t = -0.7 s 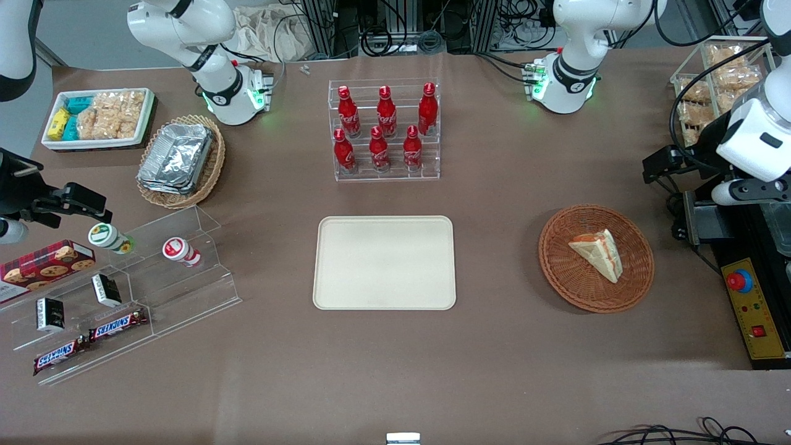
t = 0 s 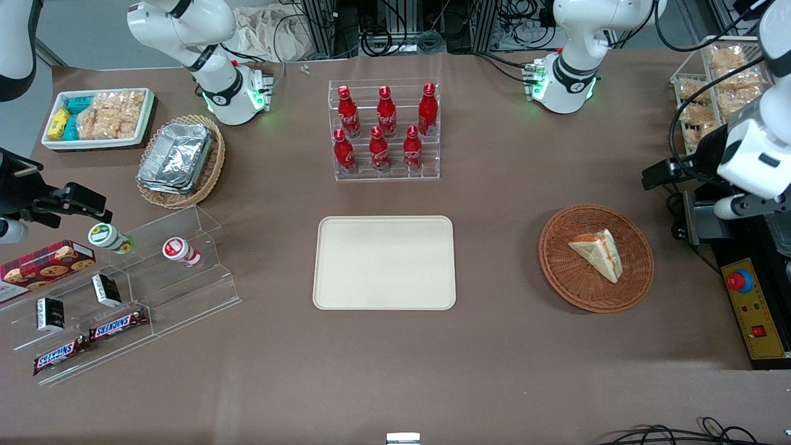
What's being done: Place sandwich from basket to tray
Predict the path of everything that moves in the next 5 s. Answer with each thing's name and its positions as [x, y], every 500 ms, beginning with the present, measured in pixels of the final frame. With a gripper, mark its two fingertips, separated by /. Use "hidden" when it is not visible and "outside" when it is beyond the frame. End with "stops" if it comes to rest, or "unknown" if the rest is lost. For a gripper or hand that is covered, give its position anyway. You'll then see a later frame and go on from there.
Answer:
triangular sandwich: [598, 253] [598, 253] [598, 253] [598, 253] [597, 255] [563, 247] [526, 238] [492, 233] [467, 245] [445, 255] [442, 258]
gripper: [646, 193]/[693, 184] [636, 235]/[672, 215] [617, 260]/[642, 236] [594, 267]/[615, 245] [595, 261]/[604, 252] [609, 238]/[616, 232] [564, 221]/[572, 219] [480, 222]/[488, 222] [443, 240]/[451, 240] [438, 252]/[446, 252] [438, 255]/[445, 255]

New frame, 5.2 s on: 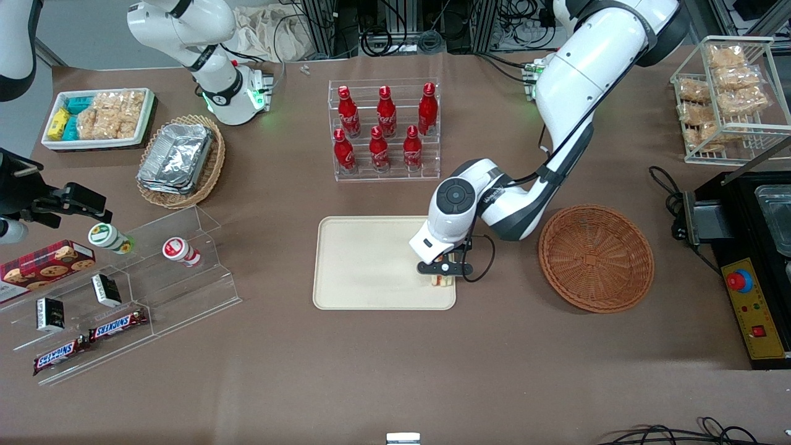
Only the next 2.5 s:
gripper: [436, 256]/[445, 257] [425, 256]/[456, 257] [441, 269]/[478, 268] [490, 261]/[533, 258] [599, 221]/[648, 222] [620, 186]/[671, 187]

